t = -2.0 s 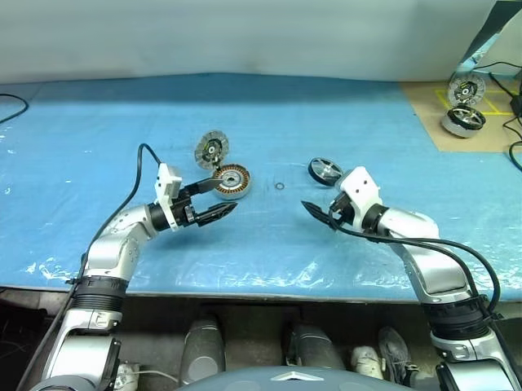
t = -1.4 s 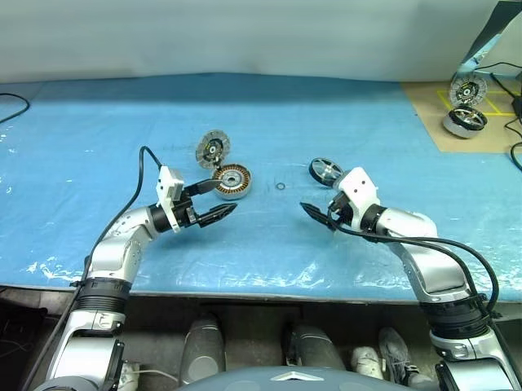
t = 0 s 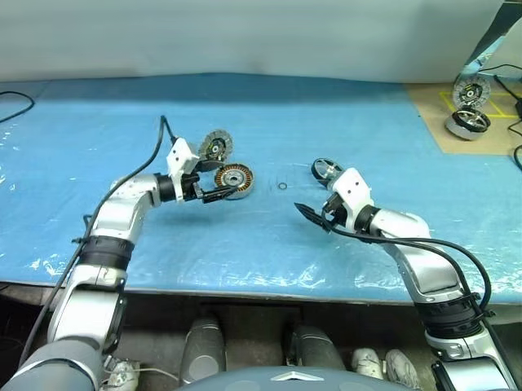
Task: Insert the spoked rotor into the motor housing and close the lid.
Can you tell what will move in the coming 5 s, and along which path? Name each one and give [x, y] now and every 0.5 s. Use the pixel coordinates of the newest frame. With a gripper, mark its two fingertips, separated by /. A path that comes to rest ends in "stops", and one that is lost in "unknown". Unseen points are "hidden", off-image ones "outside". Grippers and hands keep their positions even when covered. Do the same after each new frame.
motor housing with copper coils: [234, 181] [235, 181] [241, 181] [242, 180] [243, 179] [244, 178] [244, 178] [245, 178] [244, 181] [244, 186] [244, 197]
round silver motor lid: [215, 149] [216, 148] [223, 147] [224, 147] [225, 146] [227, 146] [226, 145] [228, 145] [231, 147] [231, 151] [232, 160]
left gripper: [226, 164]/[239, 188] [237, 178]/[242, 204] [234, 177]/[241, 201] [241, 177]/[247, 202] [247, 177]/[251, 203] [248, 176]/[251, 202] [247, 175]/[251, 202] [247, 173]/[252, 200] [247, 178]/[247, 200] [245, 184]/[242, 203] [243, 196]/[237, 214]
right gripper: [294, 204]/[318, 180] [297, 204]/[321, 184] [301, 210]/[327, 190] [302, 210]/[328, 190] [303, 211]/[330, 191] [305, 212]/[332, 192] [305, 212]/[332, 192] [306, 214]/[333, 195] [306, 214]/[333, 194] [306, 213]/[333, 193] [304, 211]/[330, 191]

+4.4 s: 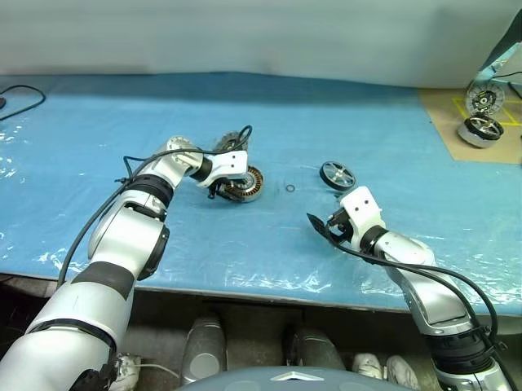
motor housing with copper coils: [244, 183] [244, 195] [243, 207] [242, 217] [248, 221] [246, 220] stops
round silver motor lid: [231, 149] [231, 158] [232, 167] [233, 175] [251, 180] [249, 178] [248, 178] stops
small metal ring washer: [290, 188] [290, 188] [289, 188] [289, 187] [288, 187] [286, 186] [285, 186] [284, 186] [291, 192] [285, 200] [257, 207]
left gripper: [245, 182]/[243, 200] [243, 194]/[238, 212] [241, 206]/[233, 223] [239, 216]/[228, 233] [243, 204]/[228, 229] [241, 188]/[240, 216] [230, 202]/[235, 225] [229, 208]/[238, 229] [227, 213]/[236, 234] [223, 213]/[231, 236] [223, 216]/[231, 239]
right gripper: [307, 213]/[334, 194] [304, 212]/[331, 192] [301, 210]/[328, 190] [299, 207]/[325, 187] [293, 206]/[318, 186] [281, 198]/[304, 180] [272, 191]/[293, 179] [275, 188]/[287, 182] [288, 194]/[294, 189] [283, 203]/[288, 197] [255, 211]/[258, 202]

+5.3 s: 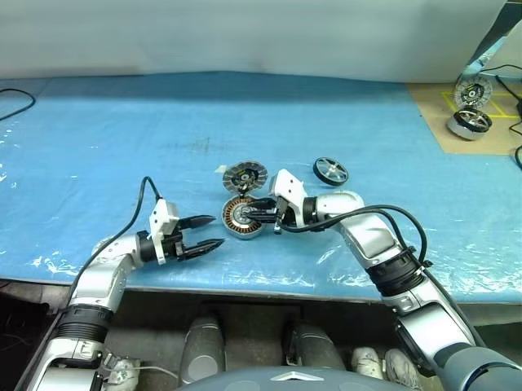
left gripper: [216, 218]/[225, 240] [214, 216]/[223, 238] [213, 216]/[223, 239] [214, 216]/[223, 239] [214, 216]/[224, 238] [212, 218]/[222, 241] [214, 217]/[224, 239] [214, 218]/[222, 242] [228, 209]/[237, 233] [239, 202]/[249, 226] [239, 201]/[249, 225]
right gripper: [244, 214]/[246, 204] [242, 216]/[245, 207] [242, 217]/[245, 208] [242, 217]/[245, 207] [242, 217]/[247, 203] [242, 208]/[244, 200] [239, 205]/[242, 200] [242, 205]/[244, 201] [288, 180]/[293, 175] [322, 160]/[333, 151] [323, 164]/[338, 152]

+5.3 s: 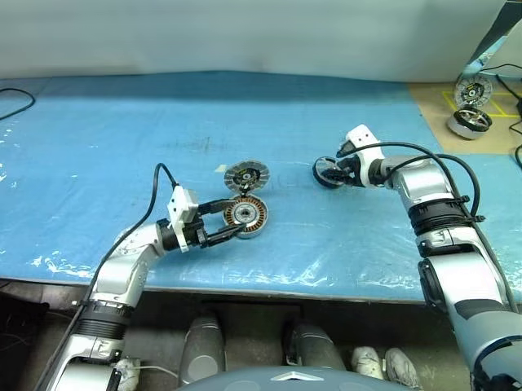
spoked rotor with black rim: [329, 173] [327, 177] [315, 184] [295, 193] [276, 202] [260, 204] [257, 205] [253, 208] [248, 212] stops
left gripper: [237, 201]/[247, 225] [218, 215]/[228, 237] [208, 217]/[218, 238] [212, 217]/[221, 240] [216, 217]/[225, 242] [215, 221]/[224, 246] [210, 224]/[220, 249] [214, 221]/[223, 246] [210, 230]/[219, 254] [217, 218]/[226, 243] [214, 222]/[223, 247]
right gripper: [321, 173]/[336, 163] [321, 179]/[333, 169] [312, 187]/[320, 178] [294, 196]/[299, 187] [275, 206]/[279, 195] [261, 208]/[264, 196] [257, 210]/[260, 197] [256, 216]/[256, 199] [251, 203]/[254, 187] [245, 202]/[247, 198] [250, 206]/[251, 203]

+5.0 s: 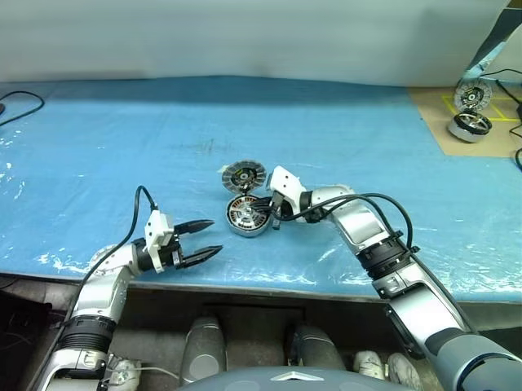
round silver motor lid: [244, 177] [245, 176] [247, 175] [245, 176] [252, 177] [254, 181] [255, 193] [256, 206] [256, 209] [252, 209] [250, 209]
left gripper: [214, 222]/[223, 247] [205, 196]/[212, 212] [194, 147]/[198, 151] [233, 140]/[235, 142] [238, 167]/[238, 171] [246, 172]/[246, 176] [254, 186]/[254, 190] [261, 201]/[261, 205] [253, 208]/[253, 212] [220, 228]/[222, 232] [206, 236]/[208, 239]
right gripper: [250, 206]/[251, 203] [261, 206]/[262, 202] [277, 205]/[278, 201] [283, 207]/[285, 204] [289, 209]/[291, 205] [293, 208]/[296, 205] [298, 204]/[301, 201] [304, 201]/[306, 198] [289, 197]/[294, 188] [253, 210]/[263, 187] [242, 218]/[250, 191]

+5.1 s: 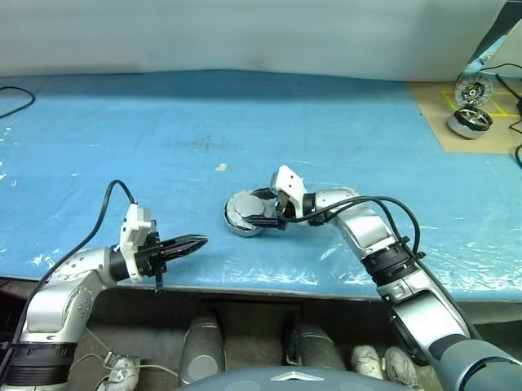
motor housing with copper coils: [245, 215] [242, 212] [237, 208] [238, 205] [242, 205] [251, 207] [241, 198] [239, 201] [242, 203] [252, 212] [264, 227]
round silver motor lid: [250, 209] [244, 206] [239, 203] [242, 202] [250, 202] [261, 202] [242, 190] [239, 197] [242, 199] [253, 208] [264, 222]
left gripper: [206, 236]/[208, 239] [220, 224]/[222, 227] [209, 226]/[212, 229] [202, 225]/[205, 227] [205, 216]/[207, 218] [210, 209]/[213, 212] [210, 208]/[212, 211] [207, 212]/[210, 215] [205, 215]/[207, 218] [213, 214]/[216, 217] [238, 208]/[241, 211]
right gripper: [243, 218]/[250, 193] [237, 215]/[246, 191] [231, 210]/[241, 187] [235, 209]/[244, 186] [245, 210]/[253, 187] [255, 209]/[263, 187] [237, 195]/[249, 176] [231, 202]/[243, 181] [234, 206]/[246, 183] [246, 218]/[255, 193] [258, 232]/[264, 207]

